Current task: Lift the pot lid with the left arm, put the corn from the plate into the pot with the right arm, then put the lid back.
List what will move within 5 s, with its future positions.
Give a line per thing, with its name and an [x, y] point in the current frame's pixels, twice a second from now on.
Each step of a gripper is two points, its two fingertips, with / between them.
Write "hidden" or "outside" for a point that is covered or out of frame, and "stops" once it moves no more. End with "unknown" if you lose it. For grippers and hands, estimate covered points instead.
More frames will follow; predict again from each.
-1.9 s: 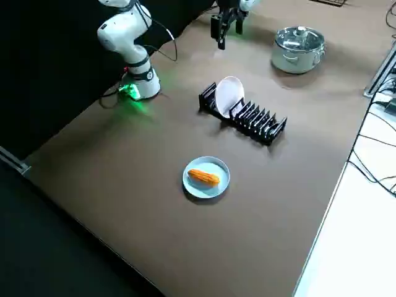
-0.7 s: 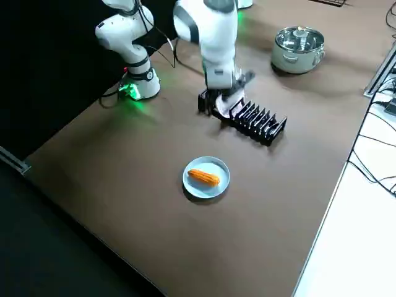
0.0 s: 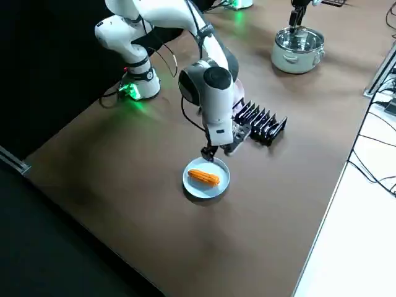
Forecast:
orange corn cob: [204, 177] [204, 177] [204, 177] [207, 176] [210, 176] [223, 146] [244, 100] [267, 53] [279, 46] [289, 42] [298, 40]
glass pot lid: [299, 38] [300, 39] [300, 39] [302, 36] [304, 31] [320, 10] [328, 3] [335, 1] [334, 0] stops
left gripper: [209, 160]/[219, 147] [206, 174]/[215, 160] [203, 188]/[211, 173] [206, 187]/[213, 175] [210, 185]/[215, 175] [227, 154]/[231, 144] [249, 109]/[254, 100] [271, 61]/[278, 53] [281, 53]/[287, 45] [290, 47]/[295, 41] [298, 44]/[302, 38]
right gripper: [292, 32]/[298, 25] [295, 33]/[300, 27] [297, 35]/[301, 29] [300, 31]/[303, 26] [302, 27]/[305, 22] outside outside outside outside outside outside

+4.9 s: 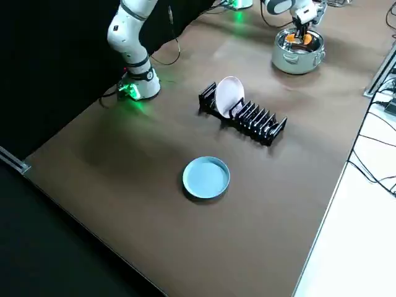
orange corn cob: [299, 39] [293, 47] stops
glass pot lid: [332, 0] [331, 0] [332, 0] [327, 7] [319, 16] [312, 25] [305, 33] [301, 37] stops
left gripper: [298, 43]/[303, 37] [293, 52]/[297, 45] [294, 52]/[302, 41] [294, 50]/[305, 37] [294, 48]/[306, 33] [294, 46]/[307, 29] [275, 39]/[286, 23] [257, 34]/[267, 19] [246, 34]/[258, 19] [239, 33]/[253, 18] [242, 31]/[256, 16]
right gripper: outside outside outside outside outside [309, 22]/[312, 17] [303, 29]/[306, 23] [299, 33]/[302, 27] [298, 34]/[301, 27] [299, 31]/[303, 24] [305, 24]/[308, 15]

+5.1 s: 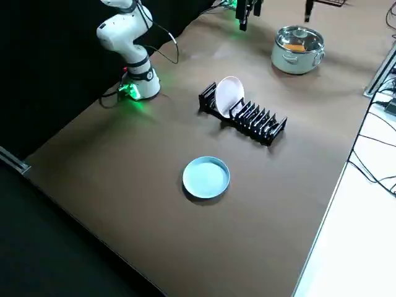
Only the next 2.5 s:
left gripper: [243, 30]/[257, 15] [243, 29]/[256, 14] [242, 30]/[255, 16] [242, 31]/[254, 18] [238, 30]/[252, 15] [233, 28]/[250, 12]

